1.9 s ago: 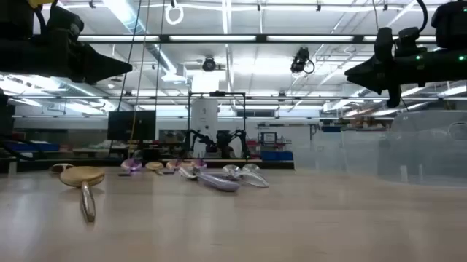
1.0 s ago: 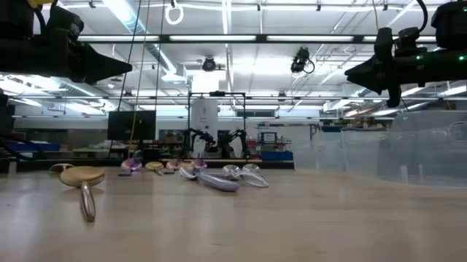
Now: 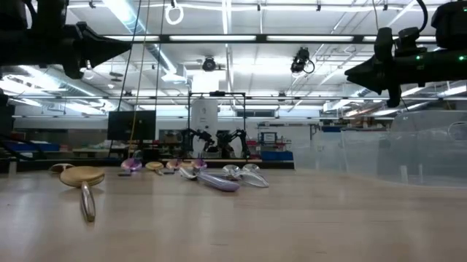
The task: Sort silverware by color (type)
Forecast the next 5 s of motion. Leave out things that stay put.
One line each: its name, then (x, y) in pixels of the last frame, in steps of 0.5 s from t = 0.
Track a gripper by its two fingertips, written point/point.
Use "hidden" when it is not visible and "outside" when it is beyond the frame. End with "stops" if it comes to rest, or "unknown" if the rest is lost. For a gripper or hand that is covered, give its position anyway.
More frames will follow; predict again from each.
silver spoon with lavender handle: (252, 171) (252, 171) (252, 171) (252, 171) (252, 171) (252, 171) (252, 171) (253, 171) (255, 171) (257, 171) (265, 171)
robot's left gripper: (131, 47)/(131, 47) (131, 46)/(131, 45) (136, 58)/(136, 57) (138, 75)/(138, 73) stops
robot's right gripper: (344, 74)/(346, 79) (345, 61)/(346, 67) (328, 60)/(329, 65) (298, 64)/(300, 68) (266, 71)/(269, 75) (246, 95)/(251, 98) (234, 128)/(245, 129) (246, 155)/(259, 154) (252, 171)/(265, 170) (264, 177)/(268, 176) (262, 156)/(267, 156)

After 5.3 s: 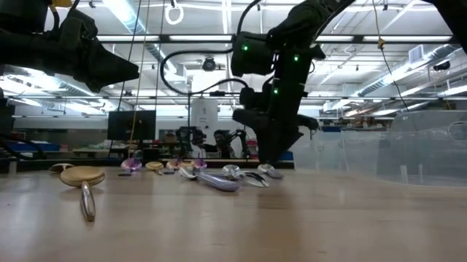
silver spoon with lavender handle: (270, 172) (271, 172) (271, 164) (277, 137) (303, 128) (328, 144) (330, 162) (330, 166) stops
robot's right gripper: (264, 163)/(274, 162) (266, 178)/(274, 177) (268, 175)/(271, 175) (270, 143)/(273, 143) (306, 115)/(309, 114) (326, 144)/(328, 143) (320, 146)/(327, 144) (292, 119)/(302, 118) (251, 113)/(261, 115) (227, 128)/(238, 129) (222, 136)/(237, 136)

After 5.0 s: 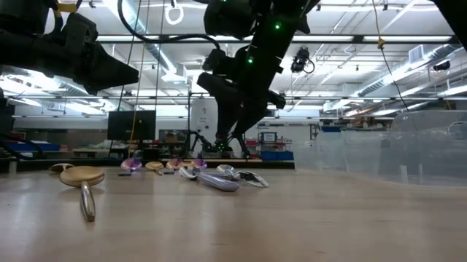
large silver spoon with lavender handle: (231, 172) (231, 172) (235, 172) (238, 172) (243, 172) (247, 172) (250, 172) (248, 172) (248, 172) (245, 165) (244, 152)
robot's right gripper: (222, 136)/(237, 136) (218, 147)/(238, 148) (221, 175)/(240, 174) (233, 177)/(237, 177) (245, 153)/(246, 153) (245, 147)/(246, 147) (236, 164)/(240, 162) (228, 171)/(231, 170) (233, 176)/(233, 176) (228, 159)/(228, 159) (228, 156)/(228, 156)

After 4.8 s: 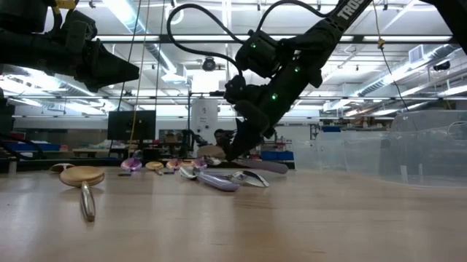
large silver spoon with lavender handle: (242, 160) (246, 139) (256, 111) (276, 106) (300, 119) (325, 132) (331, 146) (332, 159) (333, 164) stops
robot's right gripper: (228, 158)/(228, 158) (228, 139)/(228, 139) (240, 104)/(240, 104) (272, 93)/(272, 93) (297, 107)/(298, 107) (316, 129)/(317, 129) (323, 148)/(323, 147) (323, 151)/(324, 151) (311, 139)/(319, 139) (270, 102)/(277, 104) (240, 77)/(246, 81)

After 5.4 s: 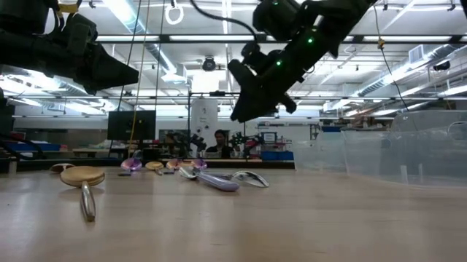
robot's left gripper: (138, 80)/(139, 75) (138, 82)/(139, 76) (137, 88)/(137, 82) (121, 108)/(122, 102) (111, 132)/(117, 128) (103, 147)/(110, 144) (90, 138)/(88, 136) (55, 151)/(46, 152) (95, 145)/(90, 148) (138, 147)/(146, 148) (130, 143)/(149, 143)
robot's right gripper: (232, 118)/(239, 120) (217, 123)/(223, 125) (217, 123)/(224, 126) (220, 120)/(227, 122) (219, 126)/(226, 127) (218, 109)/(225, 110) (235, 123)/(242, 122) (223, 118)/(230, 118) (224, 120)/(231, 120) (242, 135)/(248, 133) (242, 140)/(247, 136)

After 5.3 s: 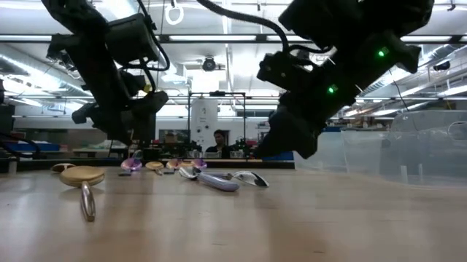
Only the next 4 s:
iridescent purple spoon: (129, 168) (129, 168) (129, 168) (127, 168) (122, 162) (131, 157) (153, 124) (191, 82) (207, 59)
robot's left gripper: (132, 144)/(150, 143) (127, 152)/(144, 151) (114, 172)/(131, 174) (113, 174)/(114, 175) (122, 163)/(123, 163) (137, 156)/(138, 157) (162, 120)/(163, 120) (201, 73)/(202, 72) (211, 51)/(212, 50)
robot's right gripper: (256, 156)/(259, 150) (262, 131)/(266, 127) (258, 124)/(261, 123) (260, 125)/(262, 123) (260, 125)/(262, 123) (253, 120)/(255, 119) (243, 109)/(247, 110) (236, 93)/(240, 97) (227, 66)/(232, 74)

